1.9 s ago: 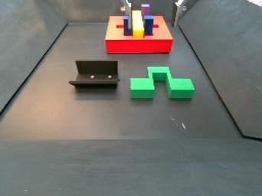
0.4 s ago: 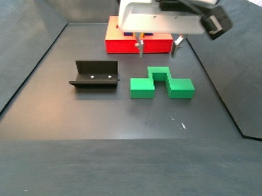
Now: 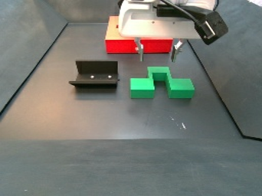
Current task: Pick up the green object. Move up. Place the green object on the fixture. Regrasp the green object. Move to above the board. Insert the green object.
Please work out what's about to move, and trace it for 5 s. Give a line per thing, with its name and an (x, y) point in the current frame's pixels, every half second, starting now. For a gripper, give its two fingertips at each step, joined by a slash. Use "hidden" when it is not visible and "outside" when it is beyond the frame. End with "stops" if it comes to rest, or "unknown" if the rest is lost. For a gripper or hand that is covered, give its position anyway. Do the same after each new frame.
green arch-shaped block: (161, 83) (161, 83) (161, 83) (161, 83) (159, 81) (158, 79) (156, 77) (157, 68) (142, 54) (122, 41) (109, 33)
gripper: (141, 59)/(170, 60) (142, 65)/(171, 66) (142, 71)/(170, 71) (147, 75)/(164, 75) (148, 73)/(160, 73) (147, 71)/(159, 71) (147, 71)/(159, 71) (148, 57)/(161, 57) (131, 43)/(144, 44) (113, 29)/(128, 30) (102, 21)/(116, 21)

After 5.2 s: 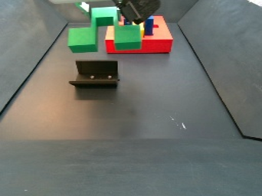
green arch-shaped block: (105, 31) (94, 40) (80, 46) (87, 52) (92, 63) (93, 66) stops
gripper: (97, 19)/(112, 19) (87, 27)/(101, 27) (74, 34)/(87, 36) (83, 40)/(96, 41) (87, 52)/(100, 52) (82, 53)/(106, 54) (79, 53)/(108, 54) (72, 36)/(103, 38) (76, 24)/(108, 23) (79, 21)/(111, 16) (82, 17)/(115, 10)

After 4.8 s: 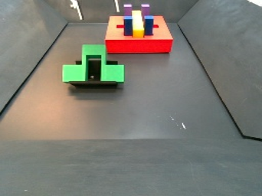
gripper: (81, 18)/(115, 12) (75, 7)/(108, 3) (62, 0)/(94, 6) outside/(83, 6) (57, 10)/(89, 21) (62, 14)/(95, 19) (68, 28)/(98, 27) (73, 37)/(104, 36) (80, 41)/(110, 40) (80, 46)/(110, 44) (78, 56)/(107, 54)

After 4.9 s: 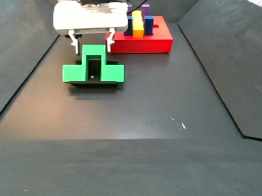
green arch-shaped block: (94, 67) (94, 67) (92, 65) (92, 64) (90, 55) (88, 45) hidden hidden hidden hidden hidden
gripper: (78, 54)/(107, 53) (77, 58)/(106, 57) (84, 57)/(98, 56) (85, 56)/(98, 55) (84, 56)/(98, 55) (83, 47)/(97, 46) outside outside outside outside outside

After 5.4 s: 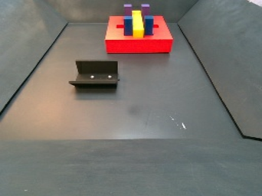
green arch-shaped block: hidden (140, 1) (141, 1) (141, 1) (141, 1) (140, 2) (138, 3) (140, 7) (139, 9) (139, 11) (138, 14)
gripper: outside outside outside outside outside outside outside outside outside (132, 1)/(142, 2) (132, 4)/(142, 5)

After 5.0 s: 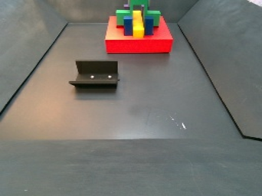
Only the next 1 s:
green arch-shaped block: (138, 14) (139, 16) (138, 20)
gripper: (132, 4)/(142, 5) (133, 7)/(143, 7) (131, 10)/(141, 10)

